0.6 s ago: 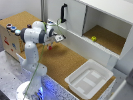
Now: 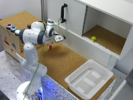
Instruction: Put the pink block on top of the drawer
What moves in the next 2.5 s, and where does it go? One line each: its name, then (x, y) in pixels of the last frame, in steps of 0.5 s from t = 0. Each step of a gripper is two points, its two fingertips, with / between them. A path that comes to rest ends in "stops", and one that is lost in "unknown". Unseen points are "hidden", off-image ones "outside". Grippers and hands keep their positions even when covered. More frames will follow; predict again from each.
pink block: (50, 47) (50, 40) (47, 32) (42, 27) hidden hidden
gripper: (52, 45)/(50, 45) (52, 38)/(49, 39) (49, 29)/(46, 31) (43, 23)/(40, 24) (39, 21)/(36, 21) (37, 20)/(35, 21)

